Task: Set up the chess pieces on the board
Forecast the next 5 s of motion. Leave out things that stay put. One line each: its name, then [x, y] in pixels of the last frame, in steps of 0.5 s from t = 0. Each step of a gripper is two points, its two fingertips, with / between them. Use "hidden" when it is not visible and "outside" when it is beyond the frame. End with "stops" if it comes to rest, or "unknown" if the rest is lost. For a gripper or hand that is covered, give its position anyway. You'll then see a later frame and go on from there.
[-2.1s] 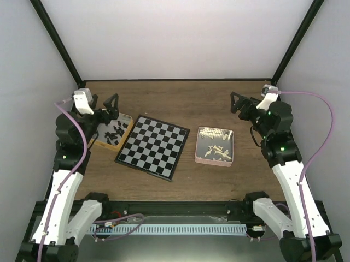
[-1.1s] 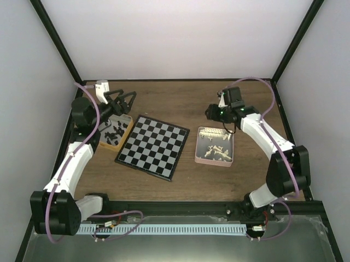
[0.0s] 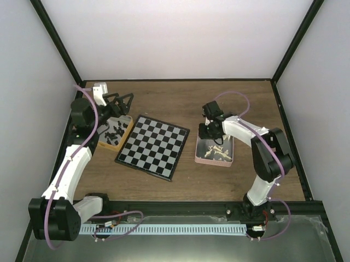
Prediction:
left gripper: [118, 94]/[133, 94] [118, 94]/[133, 94] [118, 94]/[133, 94] [118, 94]/[133, 94] [122, 96]/[135, 97] [144, 107]/[147, 111] [161, 116]/[157, 123] [166, 120]/[165, 124] [162, 123]/[161, 125] [138, 134]/[137, 137] [127, 149]/[125, 151]
right gripper: [201, 130]/[201, 138] [201, 134]/[202, 139] [201, 134]/[202, 139] [200, 135]/[201, 138] [197, 134]/[198, 137] [182, 128]/[181, 131] [168, 125]/[167, 127] [166, 123]/[165, 125] [167, 123]/[165, 128] [171, 130]/[170, 136] [171, 130]/[171, 136]

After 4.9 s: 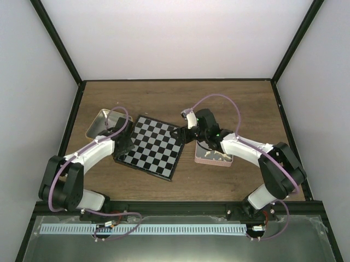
left gripper: [127, 148]/[125, 151] [127, 149]/[125, 151] [129, 140]/[128, 145] [131, 124]/[133, 134] [136, 117]/[140, 129] [139, 116]/[144, 128] [140, 116]/[145, 128] [141, 116]/[145, 129] [141, 116]/[146, 129] [142, 116]/[146, 129] [161, 117]/[160, 125]
right gripper: [171, 130]/[171, 136] [172, 130]/[172, 136] [184, 130]/[183, 136] [202, 130]/[201, 137] [206, 136]/[207, 143] [207, 138]/[207, 144] [207, 136]/[207, 143] [206, 137]/[206, 142] [205, 138]/[206, 142] [205, 139]/[206, 142] [191, 125]/[190, 128]

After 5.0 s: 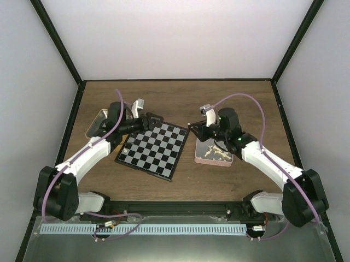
white chess pawn: [189, 124] [170, 128] hidden [167, 126] hidden hidden hidden hidden [132, 152] stops
left gripper: [163, 117]/[161, 124] [168, 117]/[165, 124] [171, 122]/[169, 125] [168, 123]/[167, 125] [148, 134]/[146, 137] [136, 148]/[134, 150] [135, 152]/[131, 154] [136, 148]/[132, 152] [138, 142]/[134, 148] [144, 133]/[141, 142] [152, 127]/[149, 137]
right gripper: [190, 124]/[189, 127] [171, 127]/[171, 130] [169, 124]/[168, 127] [172, 121]/[168, 129] [175, 123]/[175, 132] [176, 125]/[179, 133] [176, 125]/[179, 133] [180, 123]/[183, 132] [186, 120]/[188, 129] [201, 125]/[204, 133] [213, 136]/[218, 141]

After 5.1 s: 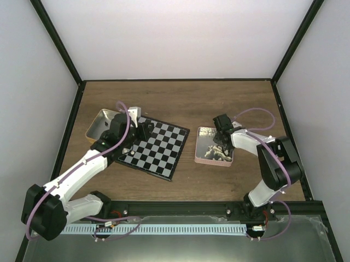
left gripper: [154, 125]/[151, 135] [154, 124]/[151, 135] [155, 124]/[152, 135] [155, 124]/[152, 135] [156, 123]/[153, 134] [156, 123]/[153, 134] [158, 125]/[155, 136] [161, 127]/[158, 136] [163, 127]/[161, 134] [165, 127]/[164, 132] [166, 127]/[165, 130]
right gripper: [217, 139]/[222, 143] [216, 138]/[222, 142] [216, 137]/[222, 141] [217, 137]/[222, 141] [218, 137]/[223, 140] [218, 137]/[222, 140] [206, 133]/[207, 136] [191, 129]/[192, 132] [180, 126]/[181, 130] [169, 124]/[170, 127] [165, 122]/[167, 128]

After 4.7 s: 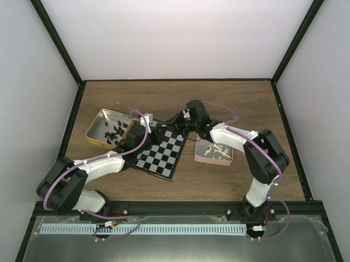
white chess piece: hidden hidden [163, 129] hidden hidden hidden [129, 159] stops
left gripper: [166, 127]/[165, 131] [166, 127]/[166, 130] [162, 128]/[164, 131] [140, 152]/[138, 154] [131, 158]/[128, 159] [130, 158]/[127, 159] [131, 157]/[126, 159] [131, 157]/[125, 158] [131, 157]/[125, 159] [131, 157]/[125, 159] [126, 145]/[127, 146]
right gripper: [166, 123]/[167, 127] [165, 122]/[168, 129] [165, 119]/[173, 128] [174, 121]/[180, 129] [176, 121]/[182, 129] [175, 122]/[182, 130] [174, 122]/[182, 130] [174, 122]/[182, 130] [175, 124]/[182, 131] [177, 125]/[183, 133] [188, 124]/[192, 133]

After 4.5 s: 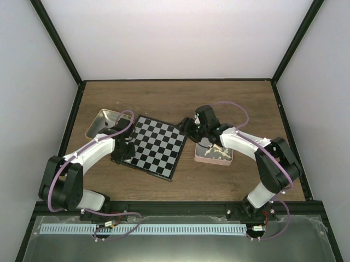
white chess pawn: [226, 151] [226, 151] [226, 151] [226, 151] hidden hidden hidden hidden [182, 126] hidden hidden
left gripper: [131, 157]/[125, 159] [126, 144]/[127, 145] [121, 131]/[129, 132] [114, 118]/[130, 120] [111, 124]/[127, 125] [114, 124]/[130, 127] [115, 125]/[131, 127] [112, 124]/[129, 124] [101, 120]/[118, 115] [94, 127]/[113, 121] [84, 134]/[100, 126]
right gripper: [177, 125]/[183, 133] [189, 124]/[193, 133] [201, 123]/[203, 134] [213, 123]/[213, 135] [218, 142]/[218, 150] [221, 148]/[221, 153] [221, 149]/[222, 153] [211, 139]/[212, 142] [179, 129]/[180, 132] [159, 153]/[161, 156] [146, 157]/[149, 159]

